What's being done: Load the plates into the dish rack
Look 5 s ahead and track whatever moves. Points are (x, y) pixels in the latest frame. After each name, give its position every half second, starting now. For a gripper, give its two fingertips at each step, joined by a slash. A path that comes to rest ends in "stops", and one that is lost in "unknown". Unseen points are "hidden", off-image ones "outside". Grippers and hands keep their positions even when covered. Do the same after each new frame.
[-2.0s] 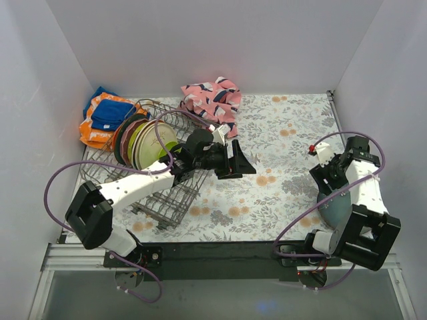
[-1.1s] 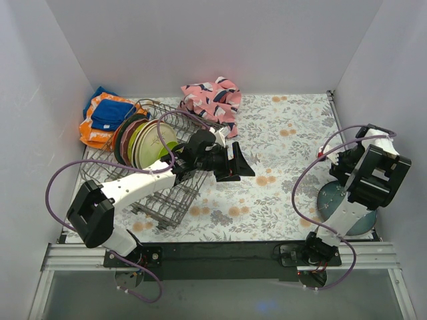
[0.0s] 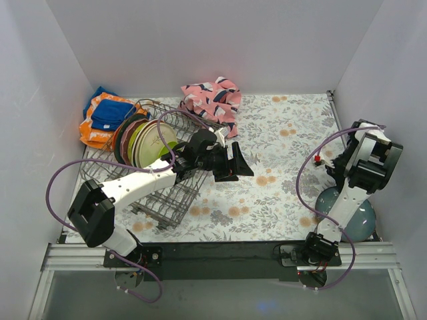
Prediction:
dark teal plate: (346, 213) (337, 210) (317, 200) (303, 191) (302, 189) (302, 189) (302, 189) (303, 189) (290, 192) (267, 196) (260, 191)
robot's left gripper: (238, 179)/(253, 174) (238, 179)/(253, 174) (238, 179)/(253, 174) (238, 179)/(253, 174) (240, 182)/(255, 177) (256, 183)/(272, 178) (269, 188)/(279, 185) (280, 191)/(282, 190) (273, 191)/(275, 190) (246, 196)/(248, 195) (239, 191)/(241, 190)
robot's right gripper: (340, 192)/(339, 191) (331, 190)/(331, 188) (305, 177)/(305, 176) (283, 167)/(283, 166) (278, 159)/(278, 159) (305, 156)/(311, 151) (306, 163)/(312, 159) (305, 165)/(312, 161) (308, 162)/(314, 158) (301, 163)/(308, 158) (291, 167)/(297, 162)

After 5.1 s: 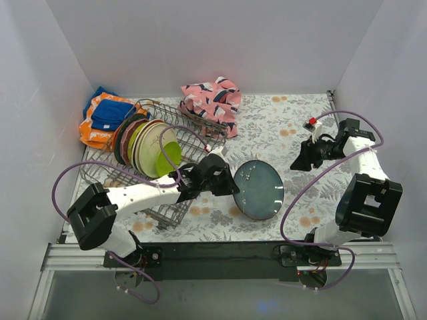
dark teal plate: (258, 190) (251, 188) (243, 172) (227, 155) (211, 146) (201, 143) (194, 145) (190, 146) (188, 146) (185, 147) (183, 147)
robot's left gripper: (238, 190)/(239, 190) (230, 189)/(232, 189) (226, 172)/(228, 172) (207, 155)/(209, 155) (190, 146)/(192, 146) (178, 144)/(180, 144) (172, 142)/(174, 142) (168, 143)/(170, 142) (167, 142)/(169, 142) (165, 142)/(167, 142) (162, 141)/(164, 141)

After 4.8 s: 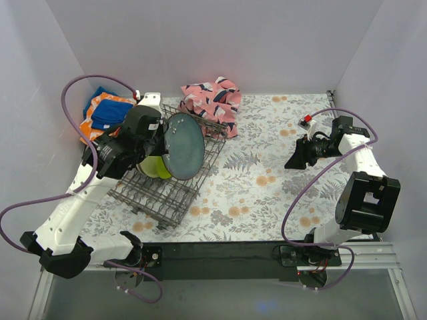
dark teal plate: (183, 147) (182, 147) (176, 148) (173, 150) (172, 149) (173, 153) (175, 158) stops
robot's left gripper: (162, 141)/(165, 141) (161, 140)/(164, 141) (159, 141)/(161, 142) (159, 143)/(161, 144) (158, 140)/(161, 141) (160, 149)/(162, 149) (161, 148)/(165, 149) (161, 146)/(170, 148) (161, 148)/(174, 151) (151, 134)/(172, 137) (141, 132)/(166, 127)
robot's right gripper: (284, 166)/(290, 162) (284, 167)/(290, 162) (284, 167)/(289, 163) (284, 168)/(289, 163) (284, 168)/(289, 163) (284, 168)/(289, 163) (284, 168)/(289, 163) (284, 168)/(289, 164) (283, 168)/(289, 164) (284, 169)/(290, 165) (289, 161)/(303, 148)

